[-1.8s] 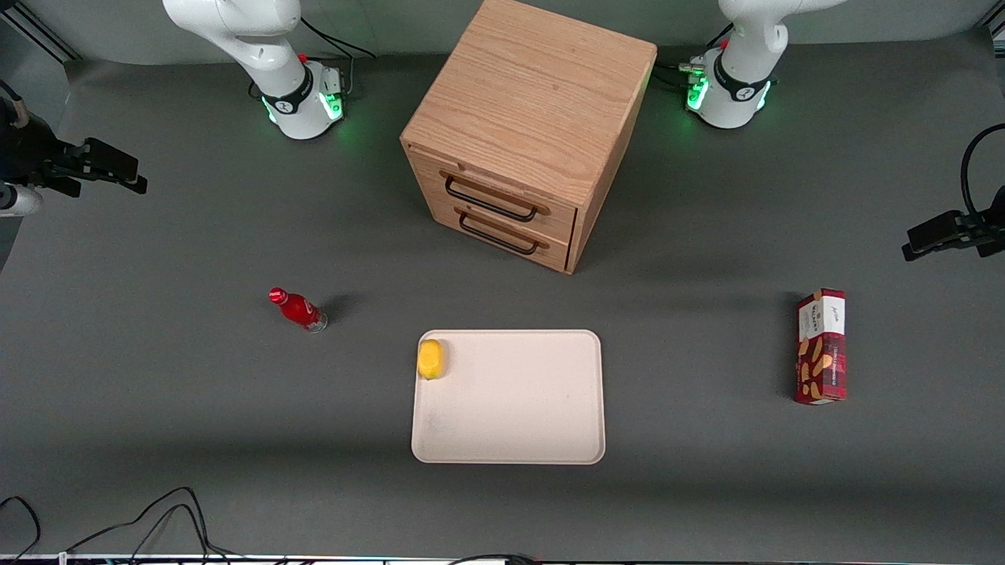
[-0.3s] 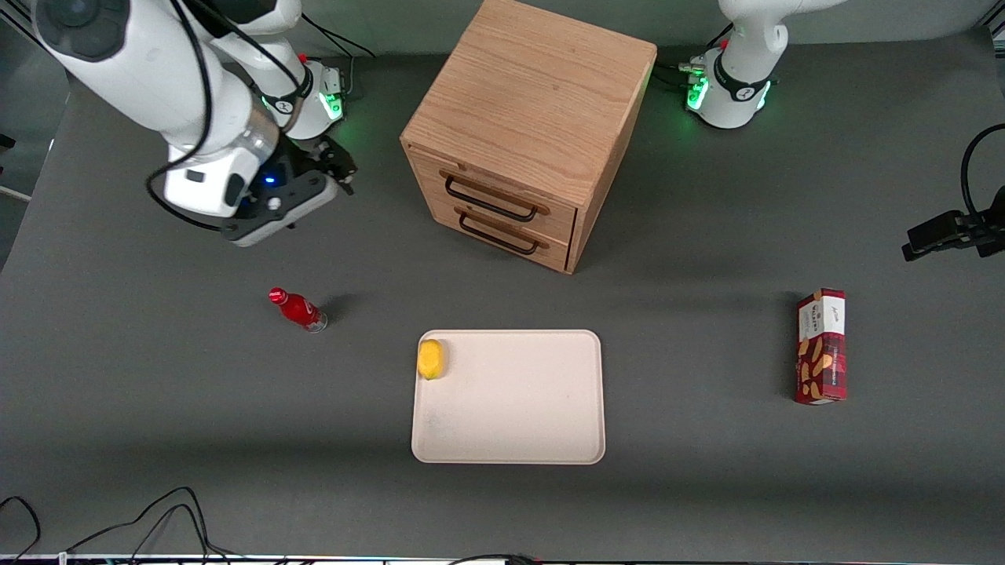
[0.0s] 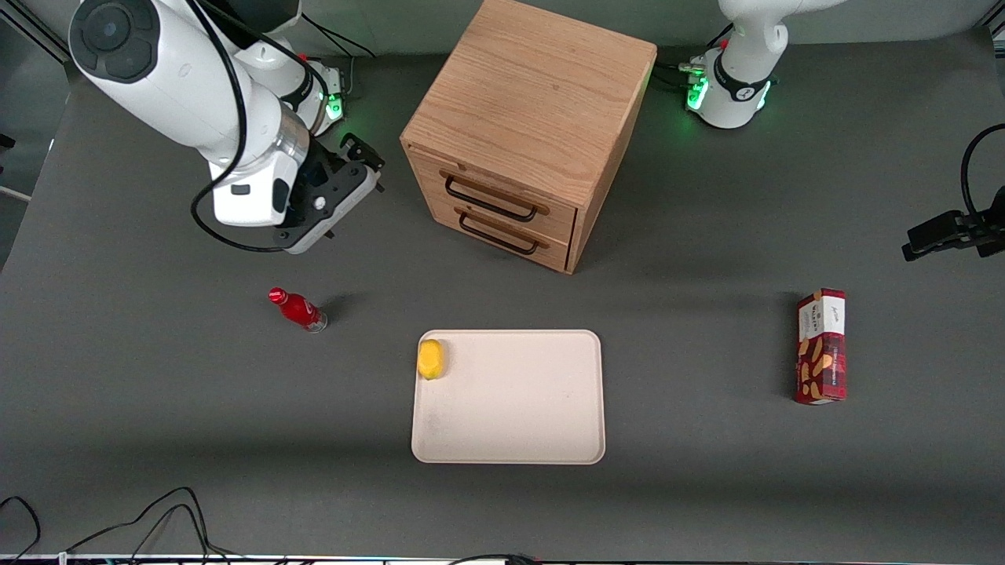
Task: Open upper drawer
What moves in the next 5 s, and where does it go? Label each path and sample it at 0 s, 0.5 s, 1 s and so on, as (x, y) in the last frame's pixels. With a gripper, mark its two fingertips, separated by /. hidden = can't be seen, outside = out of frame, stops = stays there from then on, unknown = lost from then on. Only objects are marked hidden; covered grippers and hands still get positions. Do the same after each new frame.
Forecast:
gripper: (332, 231)/(378, 189) (367, 246)/(405, 197) (404, 255)/(435, 206) (438, 247)/(462, 197) (453, 255)/(475, 207) (467, 249)/(487, 203) (472, 243)/(491, 197) (475, 245)/(494, 199) (474, 252)/(493, 207) (472, 260)/(491, 216) (466, 268)/(486, 224)

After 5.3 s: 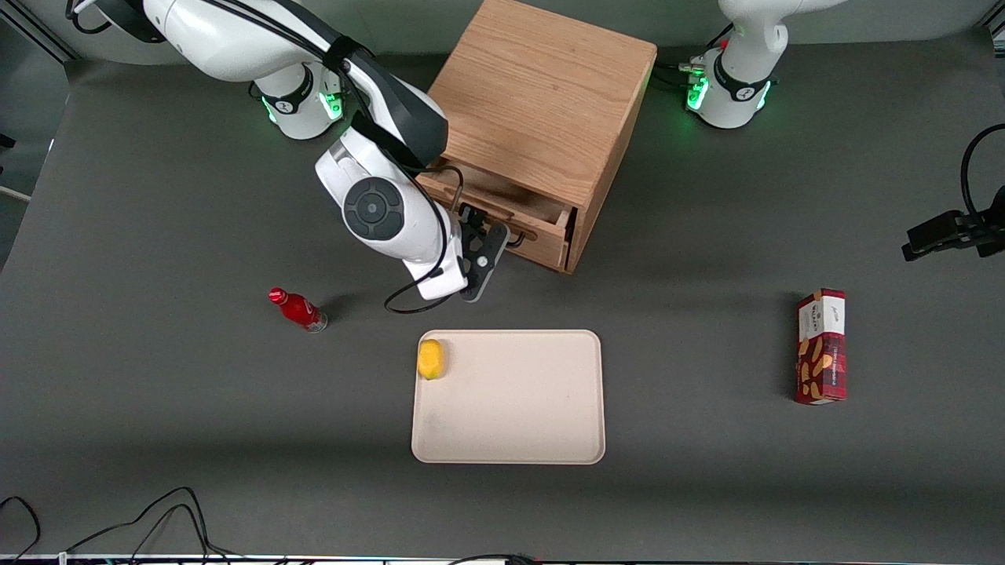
wooden upper drawer with black handle: (507, 163) (502, 174) (497, 184) (492, 194) (487, 204) (482, 214) (477, 224) (471, 234) (465, 247) (460, 255) (458, 259)
gripper: (460, 277)/(481, 233) (454, 290)/(476, 246) (445, 301)/(468, 257) (435, 315)/(460, 271) (432, 328)/(456, 284) (426, 342)/(450, 298) (424, 352)/(447, 306) (413, 362)/(438, 316) (395, 375)/(422, 330) (387, 383)/(415, 338) (385, 390)/(414, 345)

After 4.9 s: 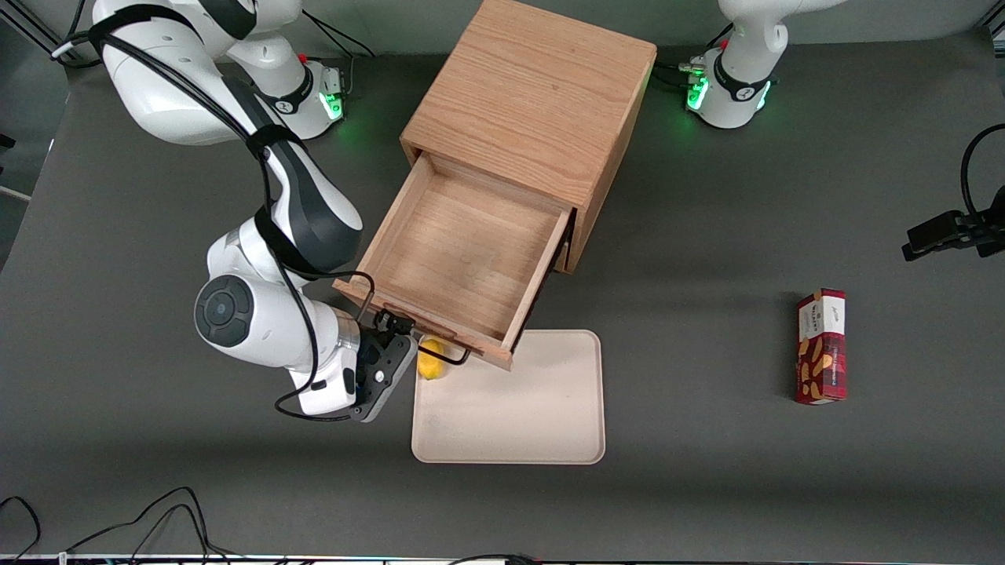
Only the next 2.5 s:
gripper: (385, 389)/(414, 343) (372, 403)/(404, 356) (341, 404)/(377, 355) (274, 357)/(318, 307) (190, 283)/(246, 260) (125, 242)/(186, 237)

